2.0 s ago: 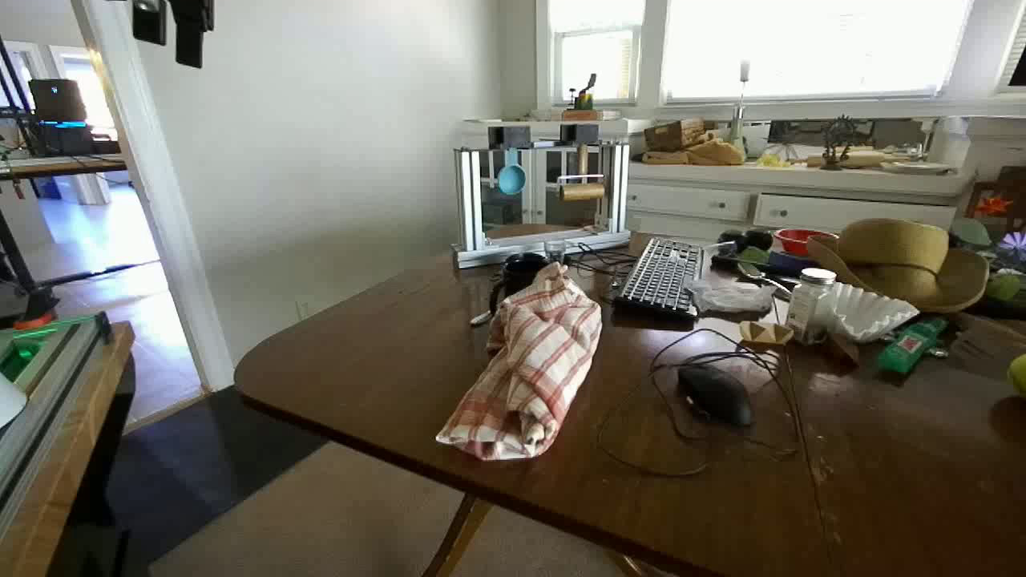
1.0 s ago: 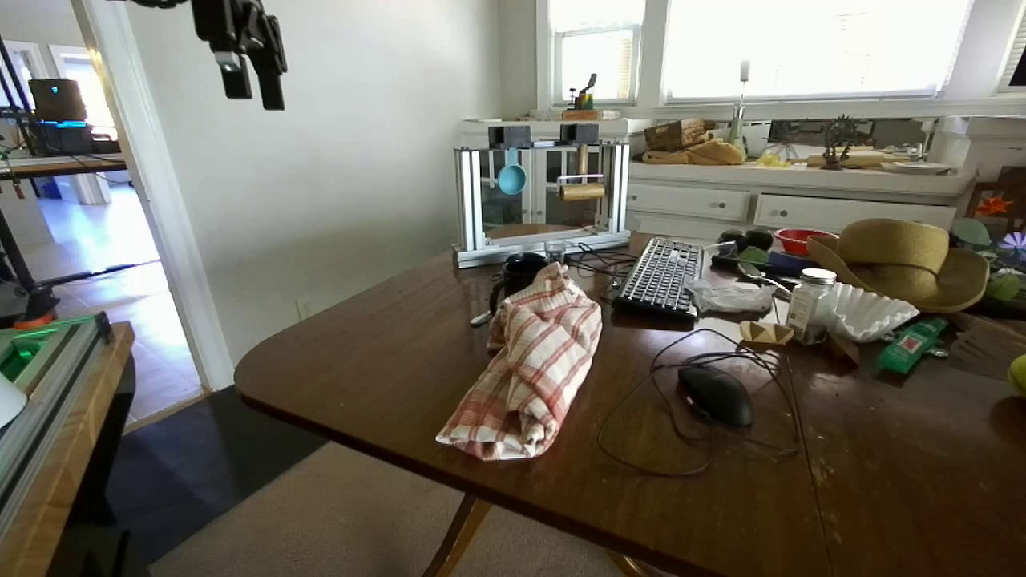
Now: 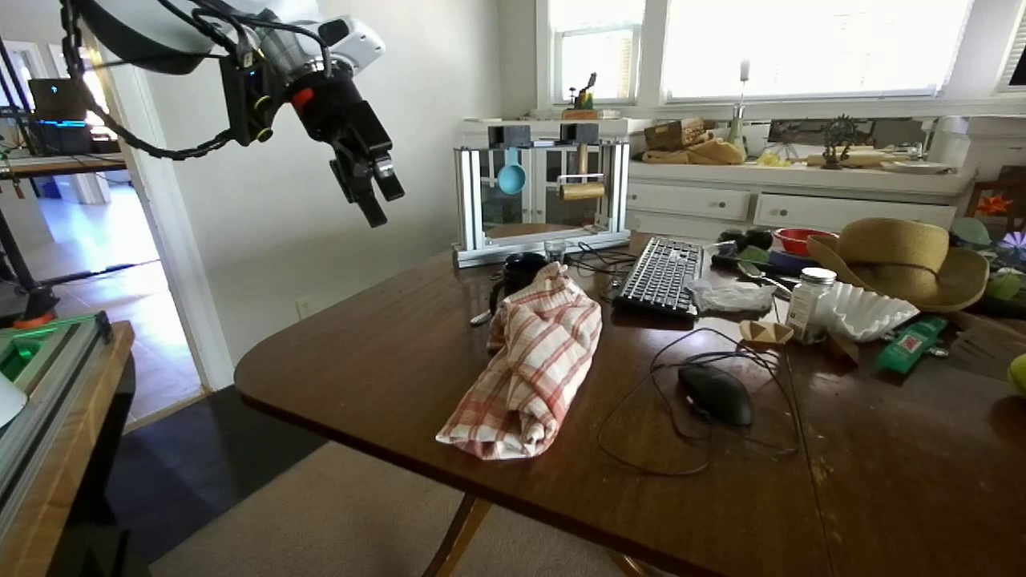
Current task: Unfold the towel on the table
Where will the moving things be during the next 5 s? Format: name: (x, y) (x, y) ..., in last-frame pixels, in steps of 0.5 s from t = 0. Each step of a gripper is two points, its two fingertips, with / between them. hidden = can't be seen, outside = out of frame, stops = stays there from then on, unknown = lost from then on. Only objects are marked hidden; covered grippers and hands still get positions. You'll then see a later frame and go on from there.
gripper: (398, 199)/(382, 225) (411, 222)/(397, 245) (419, 227)/(401, 246) (419, 227)/(401, 246) (431, 223)/(413, 247) (446, 258)/(428, 276) (474, 283)/(454, 300) (482, 304)/(463, 320) (491, 319)/(480, 329) (489, 332)/(481, 339) (489, 332)/(481, 339)

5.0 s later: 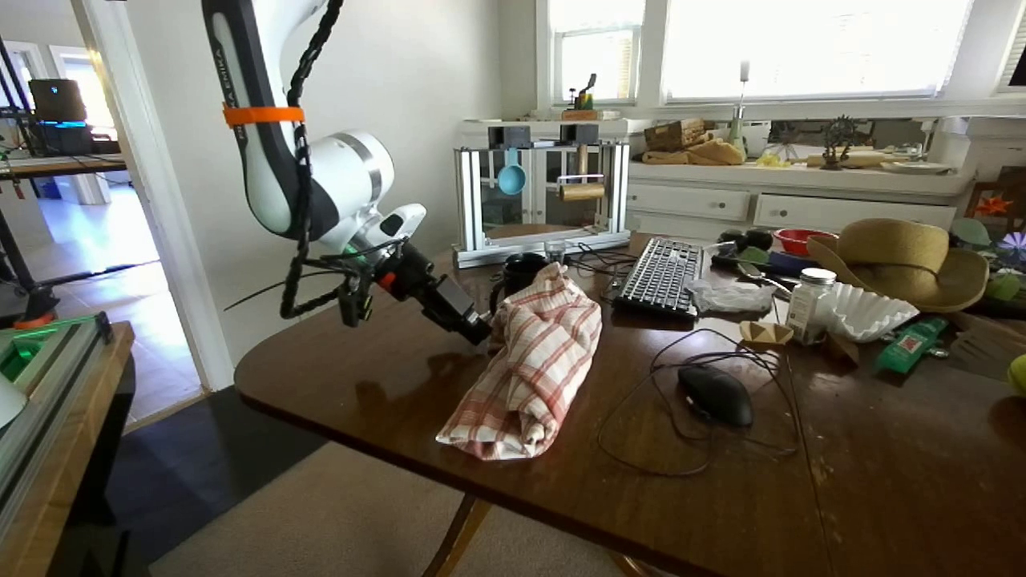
gripper: (489, 332)/(481, 339) (492, 337)/(485, 341) (494, 337)/(487, 340) (499, 334)/(490, 337) (502, 337)/(492, 340) (502, 341)/(493, 343) (501, 346)/(493, 347) (500, 350)/(493, 350) (502, 352)/(494, 351) (502, 346)/(495, 345) (500, 342)/(498, 342)

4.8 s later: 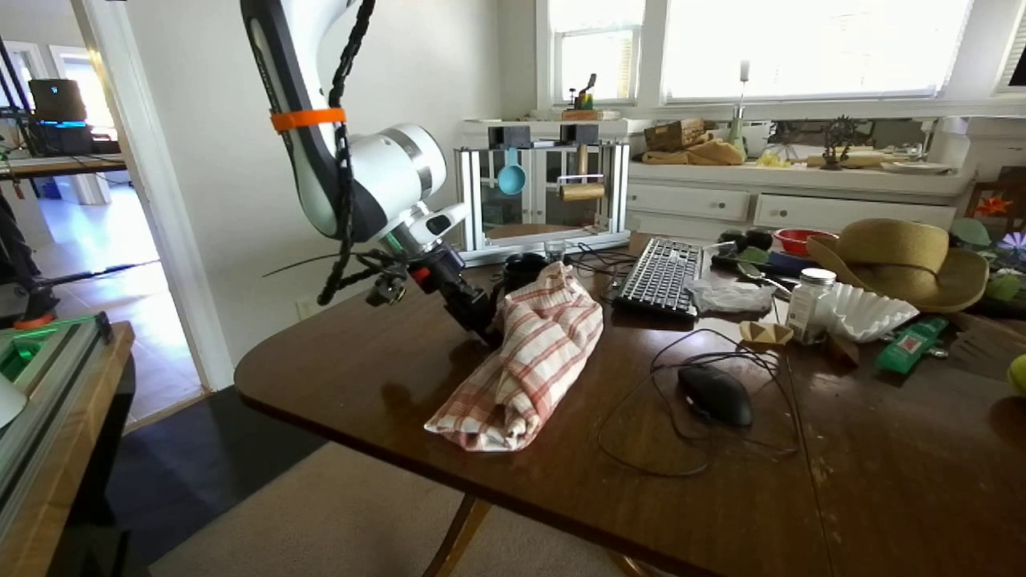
red and white plaid towel: (527, 364) (531, 362) (534, 359) (537, 356) (540, 329) (545, 276) (553, 253) (555, 244) (558, 237) (554, 226) (516, 243)
gripper: (500, 343)/(497, 343) (500, 337)/(499, 337) (494, 288)/(492, 288) (514, 218)/(513, 218) (533, 150)/(532, 150) (570, 25)/(569, 26) outside outside outside outside outside

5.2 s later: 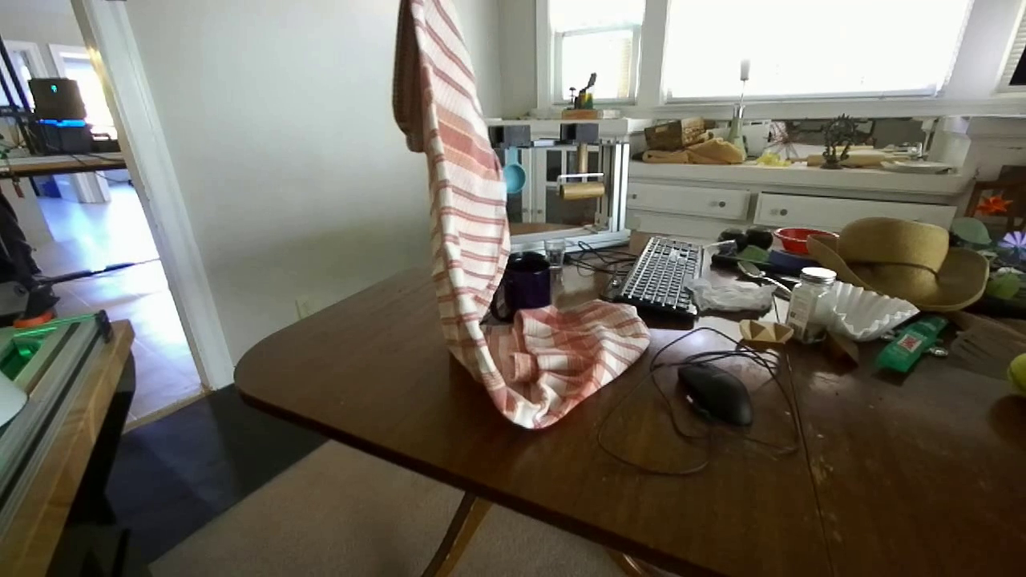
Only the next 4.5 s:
red and white plaid towel: (495, 256) (456, 279) (417, 302) (406, 318) (415, 330) (430, 348) (420, 356) stops
gripper: outside (313, 7)/(313, 6) (246, 46)/(246, 45) (243, 91)/(243, 90) (255, 146)/(254, 144) (270, 164)/(265, 155) (323, 146)/(313, 127) (367, 173)/(361, 157) (384, 175)/(378, 160) (433, 154)/(405, 152)

